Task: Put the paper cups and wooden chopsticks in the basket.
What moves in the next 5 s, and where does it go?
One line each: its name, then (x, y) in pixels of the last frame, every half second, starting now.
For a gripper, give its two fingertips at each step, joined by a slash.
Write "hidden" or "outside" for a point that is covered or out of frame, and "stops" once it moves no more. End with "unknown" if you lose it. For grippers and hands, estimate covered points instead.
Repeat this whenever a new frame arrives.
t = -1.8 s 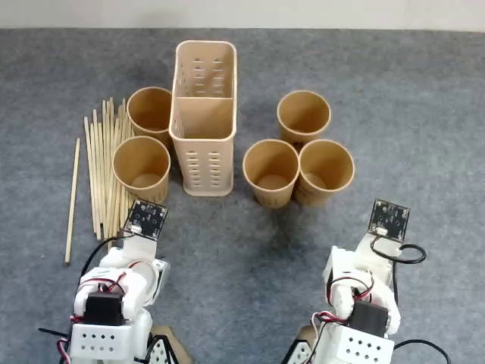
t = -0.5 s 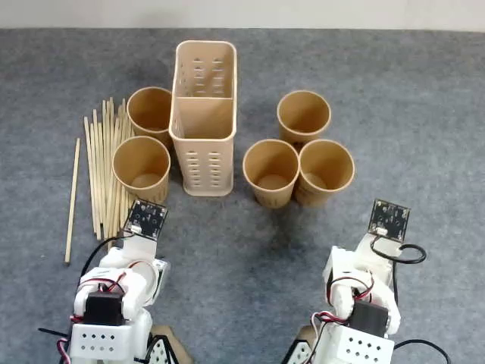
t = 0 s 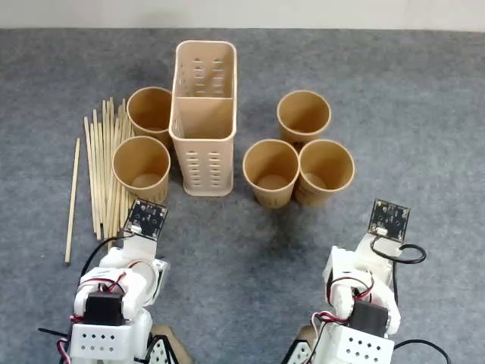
brown paper cup: (142, 170) (142, 170) (142, 170) (142, 170) (142, 170) (142, 170) (142, 170) (139, 166) (160, 131) (182, 97) (203, 62)
brown paper cup: (271, 173) (271, 173) (271, 173) (271, 173) (271, 173) (271, 173) (268, 173) (260, 176) (250, 191) (241, 207) (231, 222)
brown paper cup: (324, 172) (324, 172) (324, 172) (324, 172) (324, 172) (324, 172) (321, 173) (312, 173) (310, 146) (308, 119) (306, 93)
left gripper: (136, 254)/(144, 256) (85, 226)/(99, 224) (14, 196)/(47, 182) (47, 159)/(95, 153) (75, 147)/(126, 147) (99, 152)/(145, 155) (111, 162)/(145, 170) (120, 161)/(127, 163) (137, 129)/(144, 132) (154, 98)/(161, 100) (171, 67)/(178, 69)
right gripper: (362, 258)/(370, 260) (345, 249)/(353, 250) (333, 228)/(354, 226) (339, 176)/(366, 174) (334, 164)/(364, 162) (324, 179)/(353, 176) (324, 180)/(349, 177) (330, 178)/(338, 177) (331, 153)/(339, 152) (332, 128)/(340, 127) (333, 102)/(341, 102)

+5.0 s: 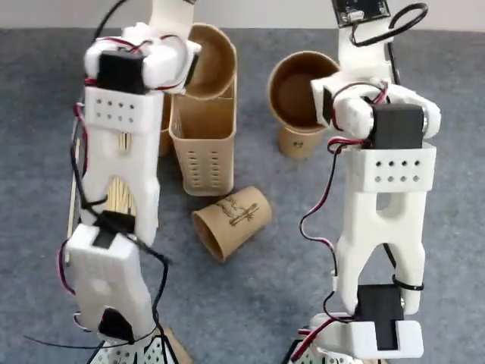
brown paper cup: (203, 62) (202, 69) (202, 76) (201, 75) (201, 73) (196, 73) (156, 81) (135, 86) (154, 83) (182, 79) (194, 77)
brown paper cup: (152, 121) (152, 121) (152, 121) (152, 121) (153, 121) (150, 121) (124, 127) (102, 141) (97, 149) (96, 150) (95, 154)
brown paper cup: (306, 93) (271, 77) (235, 61) (223, 64) (228, 57) (223, 50) (242, 91) (262, 123) (266, 124) stops
brown paper cup: (302, 123) (302, 123) (302, 123) hidden (302, 123) (304, 123) (309, 125) (316, 129) (319, 129) (321, 126) (323, 125)
beige plastic basket: (204, 119) (204, 119) (204, 119) (207, 117) (209, 115) (204, 116) (172, 118) (156, 119) (171, 119) (194, 120) (203, 121)
left gripper: (171, 67)/(178, 69) (123, 59)/(143, 56) (74, 52)/(109, 42) (55, 47)/(89, 35) (52, 47)/(85, 35) (53, 50)/(87, 39) (55, 52)/(89, 42) (71, 74)/(108, 66) (85, 83)/(125, 77) (89, 75)/(133, 68) (61, 77)/(104, 66)
right gripper: (333, 102)/(341, 102) (299, 85)/(307, 83) (265, 67)/(273, 65) (249, 67)/(257, 64) (243, 62)/(255, 59) (239, 58)/(255, 54) (252, 63)/(269, 59) (262, 69)/(279, 66) (278, 83)/(299, 81) (303, 102)/(330, 101) (327, 119)/(347, 119)

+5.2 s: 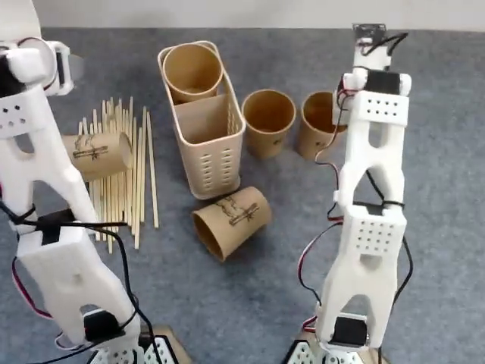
brown paper cup: (94, 156) (94, 156) (94, 156) (94, 156) (93, 156) (93, 154) (93, 145) (97, 124) (99, 115) stops
brown paper cup: (324, 125) (327, 100) (212, 32) (205, 45) (198, 57) (192, 67) stops
left gripper: (42, 80)/(82, 67) (39, 80)/(80, 68) (39, 80)/(79, 68) (38, 115)/(76, 107) (37, 150)/(72, 145) (39, 175)/(72, 172) (53, 159)/(83, 154) (74, 149)/(100, 151) (67, 142)/(92, 142) (42, 136)/(68, 129) (28, 128)/(53, 117)
right gripper: (336, 124)/(349, 126) (343, 106)/(351, 107) (242, 40)/(249, 38) (243, 69)/(257, 65) (245, 97)/(265, 92) (247, 120)/(272, 114) (249, 119)/(274, 113) (258, 117)/(281, 112) (262, 117)/(284, 112) stops

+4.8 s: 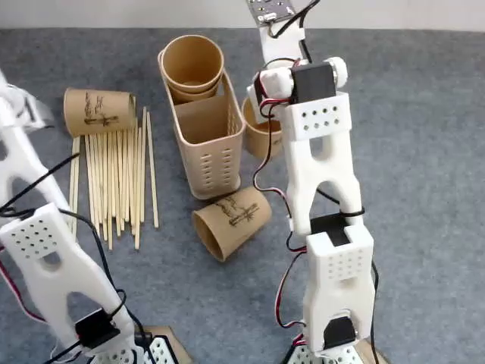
brown paper cup: (99, 111) (99, 111) (107, 110) (128, 94) (145, 83) (146, 82) (141, 83) (139, 86) (131, 84) (98, 57) (90, 39)
left gripper: (27, 133)/(54, 121) (30, 121)/(52, 109) (53, 115)/(71, 107) (96, 100)/(120, 93) (111, 86)/(142, 79) (104, 79)/(135, 70) (108, 89)/(134, 82) (114, 95)/(130, 91) (110, 93)/(117, 92) (75, 69)/(82, 68) (64, 53)/(71, 51)
right gripper: (262, 117)/(284, 112) (261, 124)/(282, 119) (260, 127)/(281, 122) (262, 126)/(284, 122) (299, 114)/(327, 113) (311, 111)/(341, 110) (306, 118)/(332, 117) (295, 119)/(318, 117) (286, 117)/(308, 114) (284, 110)/(310, 108) (270, 126)/(292, 122)

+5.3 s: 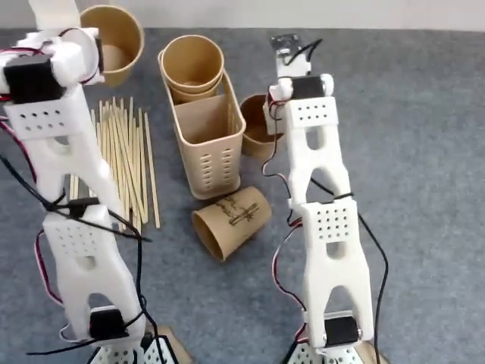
brown paper cup: (111, 44) (173, 34) (192, 41) (177, 46) (149, 39) (158, 33) (191, 43) (187, 57) (192, 65) stops
brown paper cup: (264, 125) (288, 83) (269, 62) (234, 50) (208, 48) (271, 37) (280, 45) (280, 43) (260, 46) (227, 53) (194, 60)
left gripper: (82, 55)/(89, 55) (141, 43)/(147, 43) (162, 49)/(169, 50) (151, 54)/(161, 53) (124, 44)/(144, 39) (127, 39)/(134, 39) (163, 49)/(170, 50) (143, 40)/(183, 34) (114, 40)/(173, 28) (76, 57)/(129, 41) (38, 74)/(85, 55)
right gripper: (274, 133)/(289, 130) (308, 94)/(317, 94) (298, 70)/(305, 69) (265, 58)/(273, 56) (239, 55)/(246, 52) (300, 47)/(308, 45) (309, 55)/(317, 53) (309, 53)/(316, 51) (288, 55)/(296, 53) (255, 60)/(263, 57) (222, 64)/(230, 61)

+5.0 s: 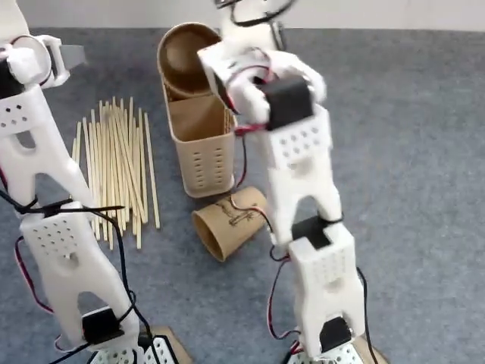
brown paper cup: (231, 222) (231, 222) (231, 222) (231, 222) (230, 221) (230, 221) (232, 219) (235, 216) (244, 212) (273, 197) (280, 189)
left gripper: (38, 74)/(85, 55) (45, 77)/(93, 60) (53, 80)/(101, 65) (55, 90)/(103, 76) (47, 111)/(95, 98) (39, 132)/(88, 119) (38, 137)/(86, 125) (38, 139)/(86, 126) stops
right gripper: (222, 64)/(230, 61) (221, 74)/(234, 69) (220, 84)/(238, 77) (222, 112)/(244, 102) (226, 168)/(251, 153) (230, 224)/(258, 204) (233, 232)/(256, 215) (236, 229)/(253, 215) (249, 221)/(260, 212) (293, 199)/(300, 196) (296, 193)/(304, 190)

